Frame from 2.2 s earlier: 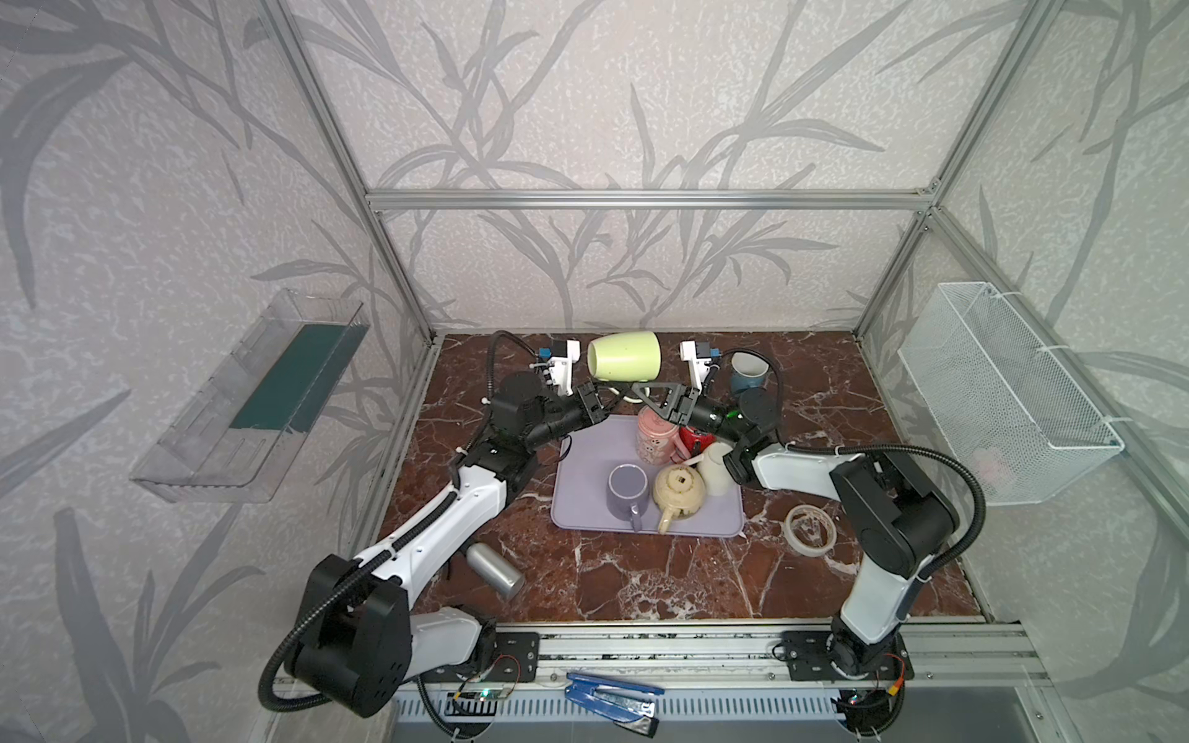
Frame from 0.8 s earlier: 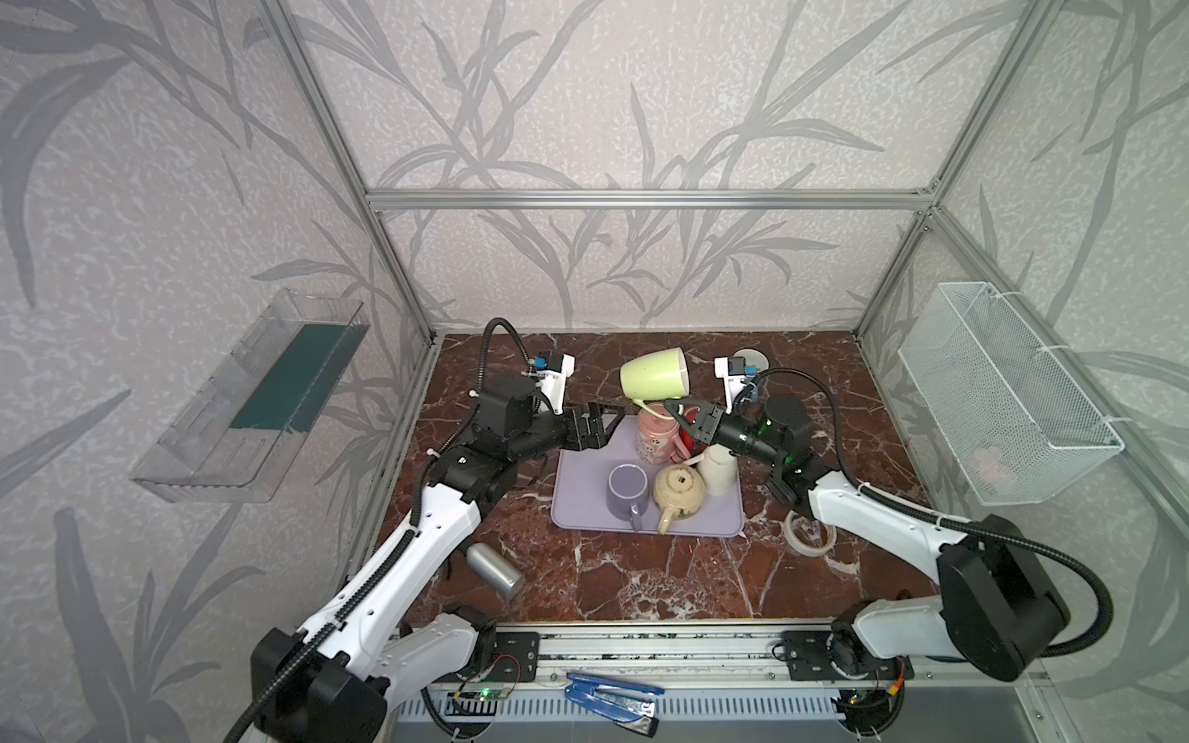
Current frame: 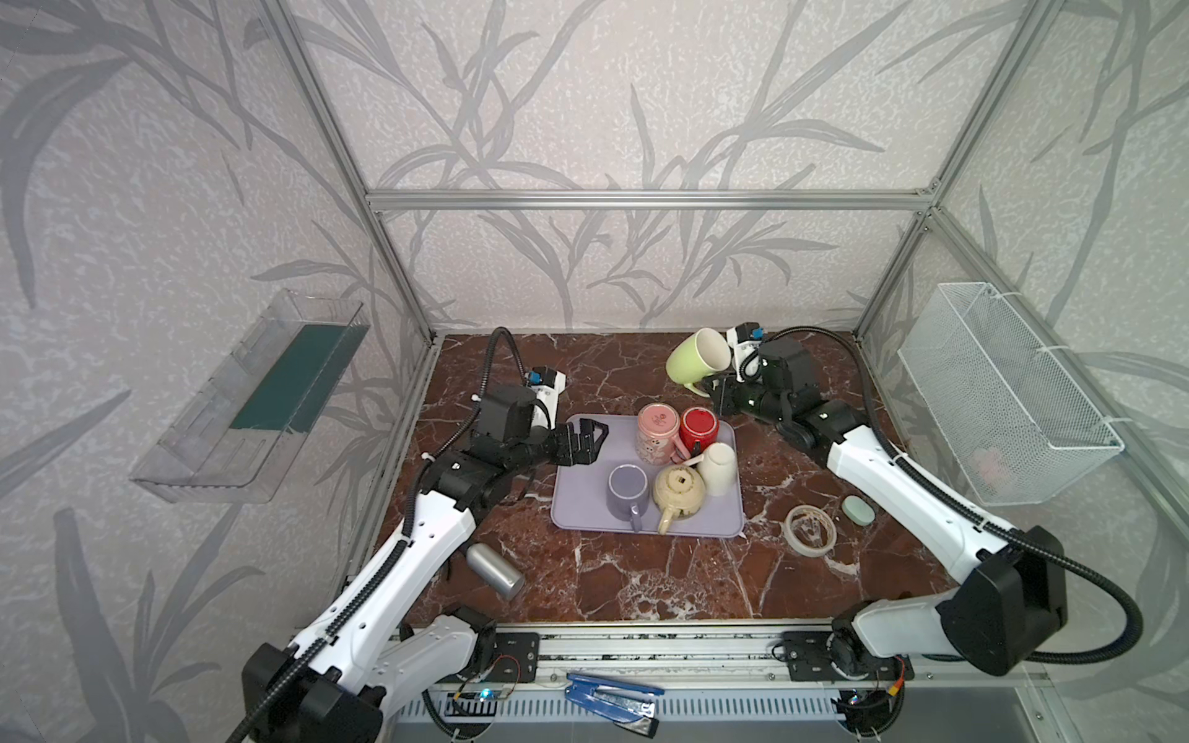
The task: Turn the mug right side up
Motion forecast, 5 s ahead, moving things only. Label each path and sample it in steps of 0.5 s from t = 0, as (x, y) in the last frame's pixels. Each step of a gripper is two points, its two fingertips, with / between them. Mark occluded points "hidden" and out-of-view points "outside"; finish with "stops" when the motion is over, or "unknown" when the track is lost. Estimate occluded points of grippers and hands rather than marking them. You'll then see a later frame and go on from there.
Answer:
robot's right gripper: (704, 380)/(709, 380) (710, 375)/(716, 374) (717, 381)/(723, 381) (717, 384)/(723, 384) (714, 386)/(720, 386) (713, 387)/(719, 386) (707, 386)/(723, 385) (700, 376)/(721, 371) (670, 421)/(688, 409) (663, 447)/(682, 435) (649, 452)/(668, 439)

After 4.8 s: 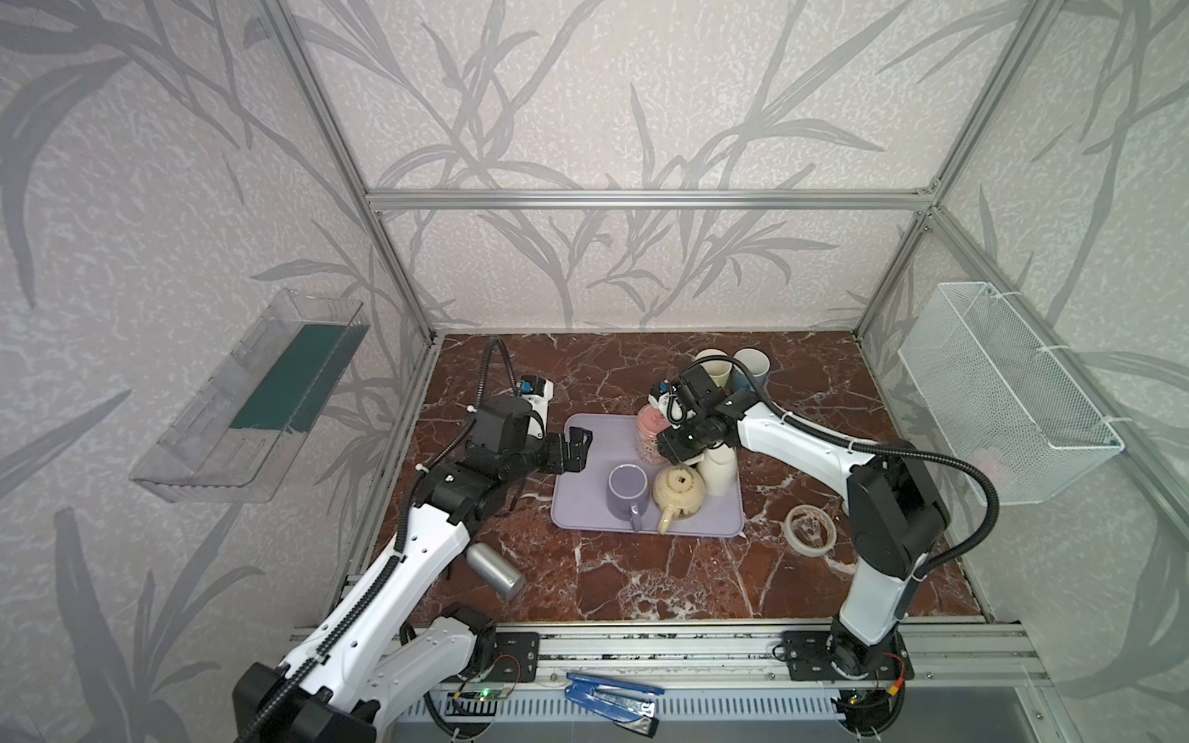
pink patterned mug: (654, 433) (638, 429) (624, 425) (623, 425) (622, 425) (622, 425) hidden hidden hidden (622, 425) (622, 425)
robot's left gripper: (544, 432)/(590, 436) (543, 431)/(590, 436) (543, 431)/(590, 436) (543, 439)/(589, 444) (561, 443)/(603, 450) (589, 442)/(624, 446) (605, 443)/(637, 446) (606, 439)/(629, 443) (596, 438)/(617, 442) (602, 438)/(619, 440) (605, 442)/(618, 443)
robot's right gripper: (658, 452)/(677, 440) (636, 455)/(655, 443) (620, 448)/(639, 438) (612, 451)/(628, 442) (666, 441)/(687, 436) (703, 448)/(728, 452) stops

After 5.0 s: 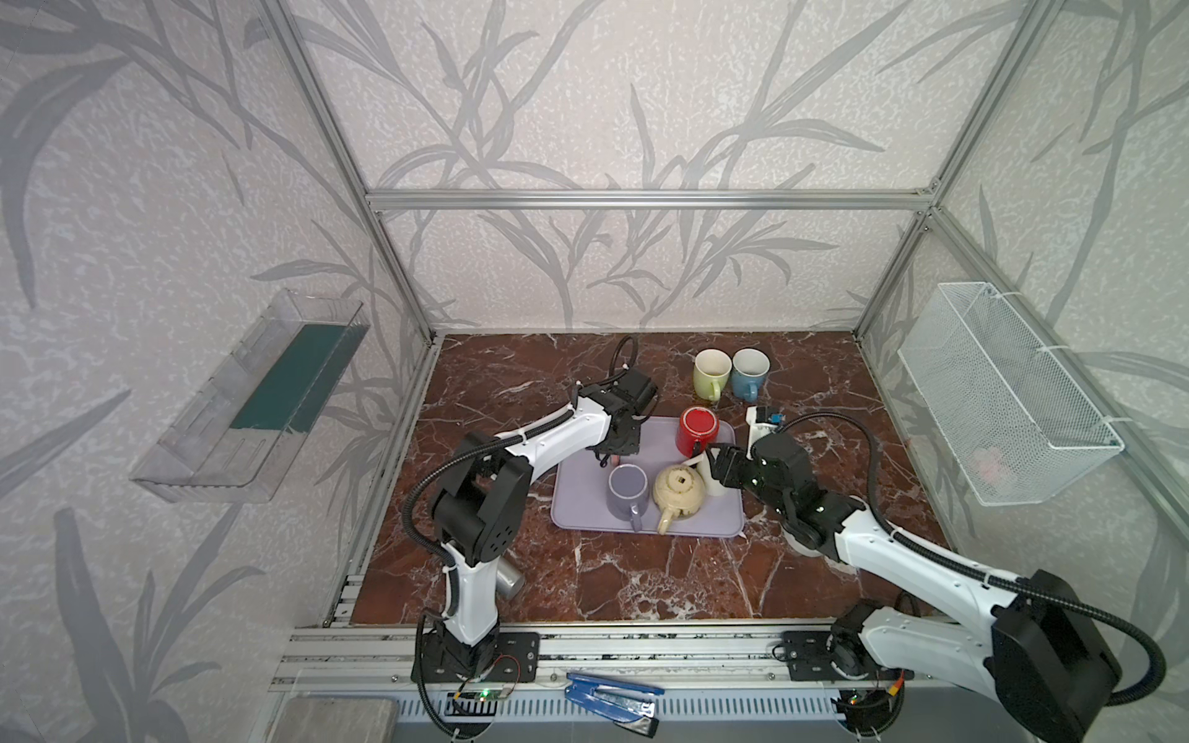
pink patterned mug: (622, 425) hidden hidden hidden (617, 405) (610, 389) (606, 370) (610, 356) (614, 349) stops
robot's left gripper: (605, 442)/(618, 443) (606, 445)/(615, 446) (607, 445)/(613, 446) (603, 437)/(609, 437) (606, 433)/(612, 434) (605, 414)/(610, 415) (609, 402)/(613, 401) (615, 381)/(618, 380) (619, 379)/(622, 379) stops
robot's right gripper: (708, 446)/(732, 450) (707, 446)/(731, 450) (704, 447)/(728, 449) (693, 450)/(715, 449) (682, 450)/(701, 444) (665, 447)/(675, 438) (648, 427)/(651, 419) (639, 401)/(637, 395) (631, 382)/(630, 381) stops

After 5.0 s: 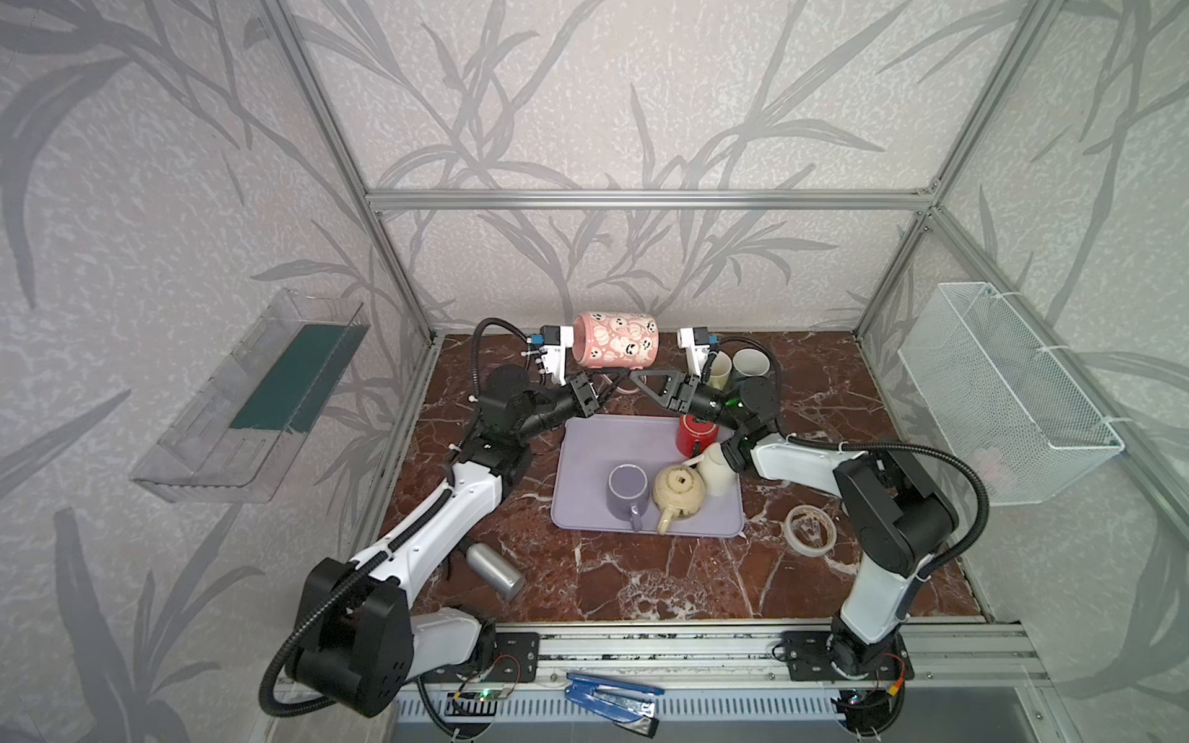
pink patterned mug: (615, 342) (615, 353) (622, 347) (622, 347) (624, 344) (627, 344) (627, 351) (626, 360) (626, 364) (632, 370) hidden
robot's left gripper: (623, 372)/(625, 372) (617, 383)/(623, 382) (616, 380)/(619, 379) (619, 378)/(622, 378) (620, 375)/(622, 375) (623, 375)/(625, 375) (621, 376)/(627, 375) (597, 391)/(623, 392) (554, 418)/(592, 418) (540, 439)/(580, 440) (537, 440)/(578, 443)
robot's right gripper: (630, 373)/(629, 373) (633, 380)/(632, 381) (638, 378)/(637, 379) (637, 378)/(636, 379) (636, 375)/(636, 376) (631, 372)/(630, 373) (631, 372)/(630, 372) (638, 385)/(640, 386) (642, 385)/(649, 385) (639, 386)/(647, 384) (652, 378)/(661, 377)

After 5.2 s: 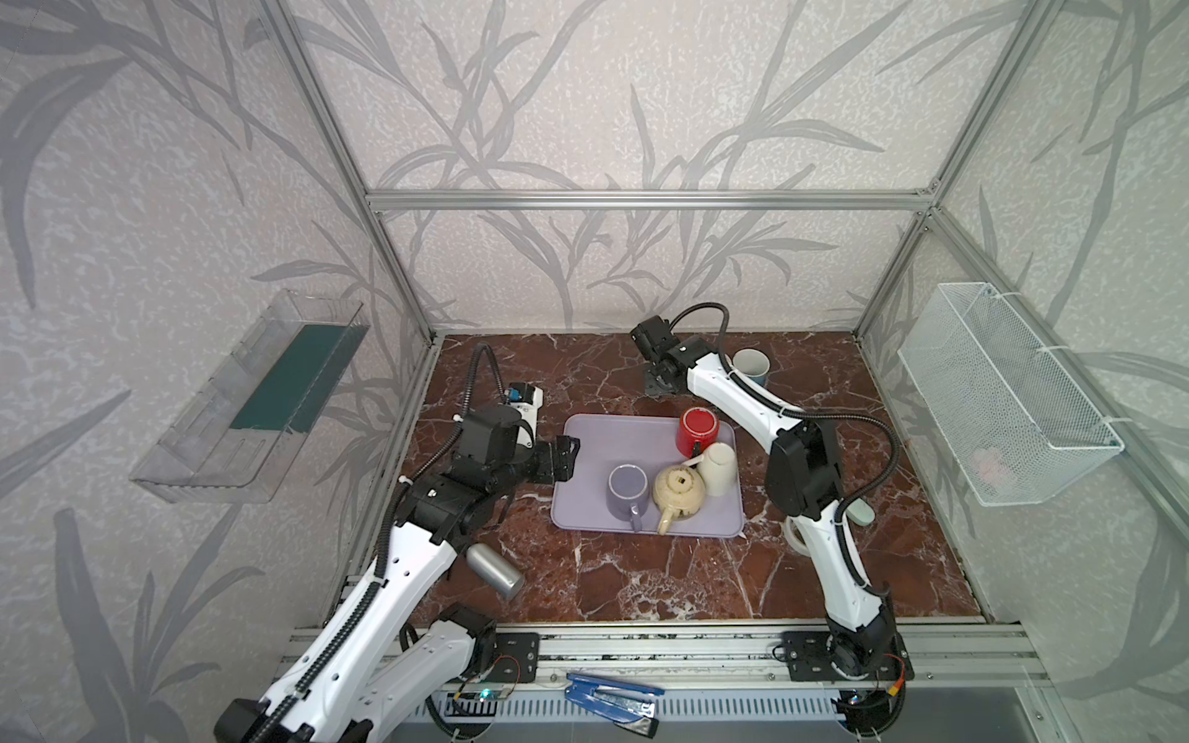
red mug: (697, 431) (697, 431) (697, 431) (697, 431) (697, 431) (697, 431) (697, 431) (697, 431) (693, 432) (681, 434) (672, 435)
robot's left gripper: (536, 440)/(578, 443) (537, 441)/(579, 444) (537, 441)/(579, 444) (538, 442)/(580, 445) (539, 442)/(581, 446) (537, 445)/(579, 448) (538, 446)/(580, 450) (539, 447)/(581, 451) (539, 449)/(581, 453) (540, 450)/(582, 455) (566, 456)/(599, 464)
robot's right gripper: (663, 378)/(672, 377) (674, 385)/(682, 384) (672, 389)/(681, 388) (666, 387)/(688, 386) (674, 384)/(708, 379) (688, 409)/(722, 406) (673, 418)/(705, 417) (674, 414)/(706, 414) (692, 412)/(722, 417) (667, 428)/(696, 433) (665, 429)/(692, 433)

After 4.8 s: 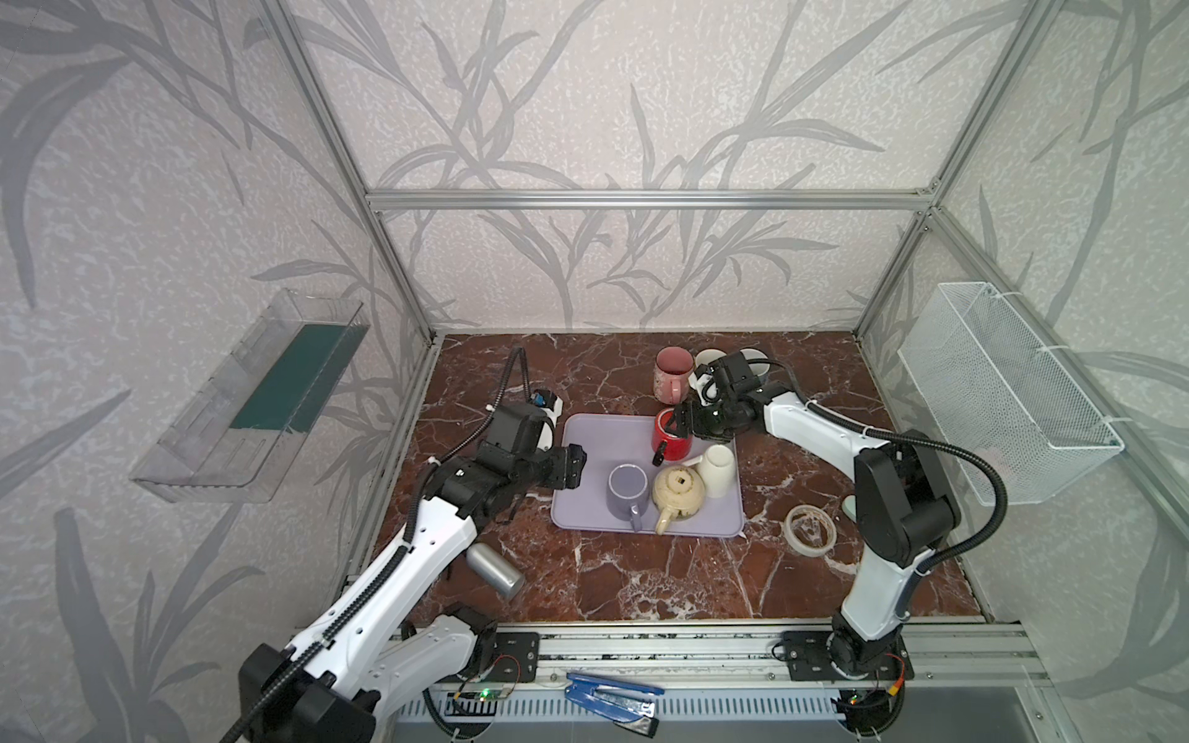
red mug: (672, 435) (672, 435) (672, 435) (672, 435) (672, 435) (673, 434) (674, 432) (673, 431) (672, 422) (665, 418) (645, 405)
robot's left gripper: (548, 453)/(586, 458) (586, 447)/(616, 458) (626, 440)/(650, 453) (644, 444)/(664, 455) (650, 444)/(665, 453) (653, 445)/(666, 452) (660, 445)/(664, 448) (661, 446)/(664, 447) (658, 440)/(661, 442) (649, 433)/(653, 434) (625, 428)/(628, 429)
robot's right gripper: (665, 429)/(692, 434) (675, 425)/(703, 427) (715, 441)/(743, 448) (731, 439)/(758, 452) (732, 438)/(757, 451) (729, 438)/(754, 451) (727, 437)/(752, 450) (723, 438)/(747, 451) (719, 439)/(742, 449) (715, 439)/(735, 446) (708, 429)/(721, 430)

